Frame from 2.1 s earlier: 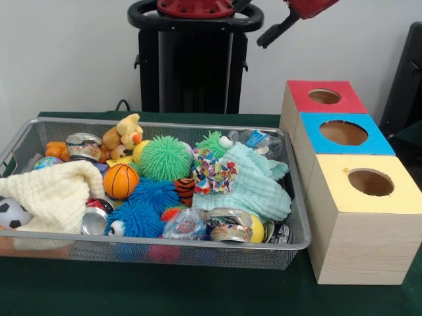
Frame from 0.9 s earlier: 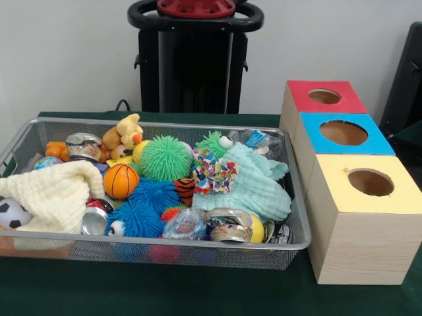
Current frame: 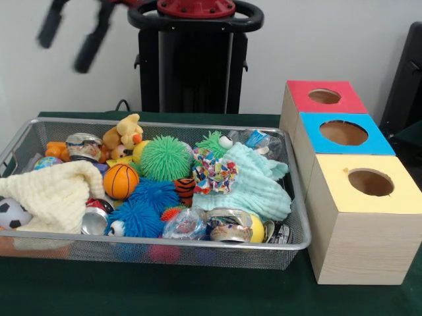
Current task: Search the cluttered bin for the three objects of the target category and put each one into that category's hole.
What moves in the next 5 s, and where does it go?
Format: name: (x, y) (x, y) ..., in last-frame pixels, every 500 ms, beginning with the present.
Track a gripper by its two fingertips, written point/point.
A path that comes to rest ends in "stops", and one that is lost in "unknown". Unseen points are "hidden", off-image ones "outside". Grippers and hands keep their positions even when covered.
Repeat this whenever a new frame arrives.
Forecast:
gripper: (70, 60)/(40, 40) outside (79, 133)/(46, 117) (170, 134)/(135, 119) (139, 140)/(103, 123) (150, 155)/(114, 138) (211, 145)/(179, 130) (251, 136)/(218, 122) (248, 163)/(213, 150) (209, 193)/(176, 180) (204, 195)/(173, 182)

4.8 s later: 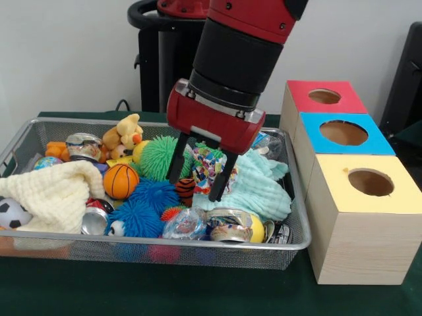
gripper: (203, 194)/(171, 181) (207, 194)/(177, 182) (204, 173)/(175, 161) (201, 141)/(172, 129) (214, 143)/(184, 131) (224, 160)/(194, 149) (222, 177)/(193, 167) (205, 187)/(178, 177) (192, 187)/(166, 178) (201, 181)/(176, 171) (216, 175)/(191, 165)

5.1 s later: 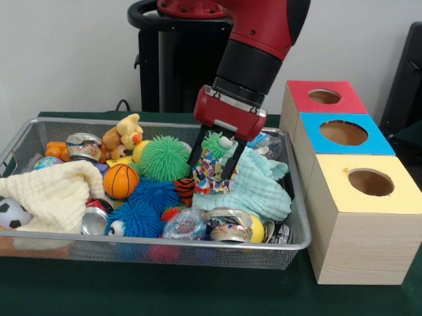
colorful crumpled paper ball: (214, 172) (214, 172) (214, 172) (213, 172) (209, 173) (206, 175) (207, 175) (208, 174) (208, 175) (210, 177) (214, 179)
gripper: (216, 173)/(191, 164) (214, 169)/(190, 160) (214, 169)/(189, 159) (214, 171)/(189, 161) (198, 161)/(198, 161) (197, 161)/(197, 161) (197, 161)/(197, 161) (209, 166)/(186, 157) (209, 168)/(186, 159) (216, 180)/(194, 171) (220, 182)/(210, 178)

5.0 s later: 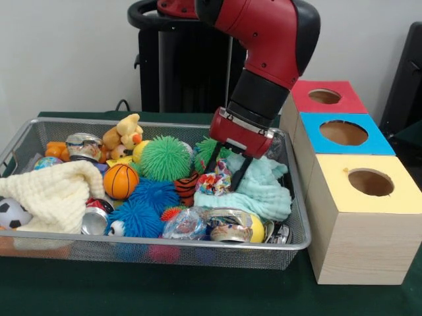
colorful crumpled paper ball: (214, 179) (212, 181) (204, 174) (197, 145) (217, 129) (267, 124) (300, 134) (301, 149) (310, 149) (335, 123) (364, 96)
gripper: (221, 183)/(209, 177) (212, 180)/(212, 180) (204, 174)/(204, 174) (194, 142)/(193, 142) (205, 125)/(204, 125) (268, 120)/(268, 119) (301, 130)/(301, 130) (299, 145)/(298, 145) (309, 148)/(308, 148) (333, 120)/(333, 119) (365, 91)/(365, 90)

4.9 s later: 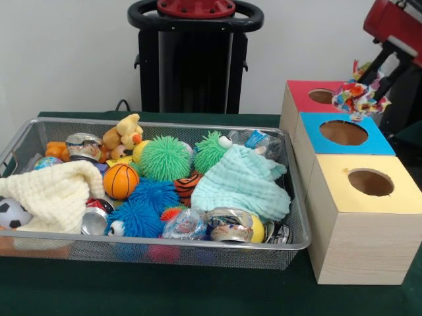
colorful crumpled paper ball: (361, 95) (389, 111) (381, 130) (337, 146) (322, 153) (325, 163) (335, 164) (349, 158) (354, 156) (358, 159) (353, 172)
gripper: (361, 91)/(360, 91) (395, 102)/(395, 102) (393, 122)/(392, 122) (334, 140)/(334, 140) (320, 147)/(320, 146) (323, 159)/(323, 158) (334, 161)/(334, 160) (347, 154)/(347, 154) (351, 152)/(350, 151) (359, 153)/(359, 153) (354, 165)/(353, 165)

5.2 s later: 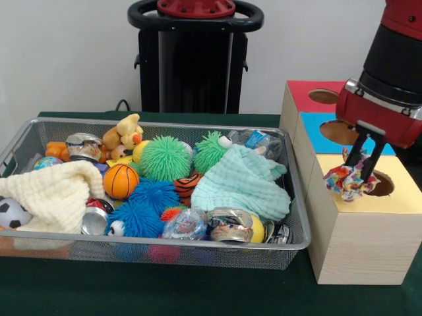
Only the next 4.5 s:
colorful crumpled paper ball: (351, 178) (346, 184) (349, 180) (349, 180) (351, 179) (358, 173) (370, 167) (371, 178) (369, 186) (368, 186)
gripper: (346, 178)/(345, 178) (344, 180)/(344, 180) (348, 177)/(347, 176) (347, 176)/(347, 176) (349, 176)/(348, 176) (360, 166)/(359, 165) (372, 161)/(372, 161) (369, 183)/(368, 183) stops

